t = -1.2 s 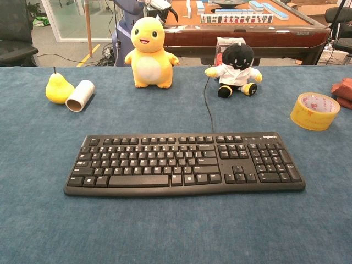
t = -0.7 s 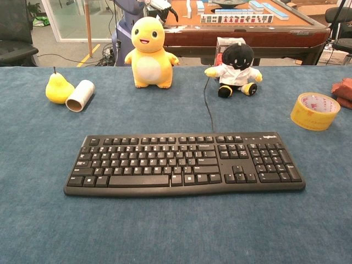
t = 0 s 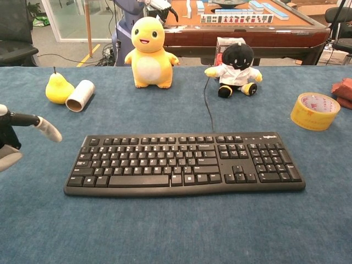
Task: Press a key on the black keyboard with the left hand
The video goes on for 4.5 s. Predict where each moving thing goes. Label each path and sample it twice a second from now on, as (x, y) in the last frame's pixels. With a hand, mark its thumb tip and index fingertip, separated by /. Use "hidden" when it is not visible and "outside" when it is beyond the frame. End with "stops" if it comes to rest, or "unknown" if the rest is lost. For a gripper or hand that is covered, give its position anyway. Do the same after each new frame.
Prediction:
white and black robot hand: (21, 156)/(59, 139) (39, 162)/(79, 145) (54, 174)/(93, 157) (57, 183)/(96, 166) (60, 186)/(99, 170) (57, 185)/(94, 169) (58, 187)/(95, 170) (61, 189)/(97, 172) (51, 177)/(90, 159) (18, 160)/(42, 143)

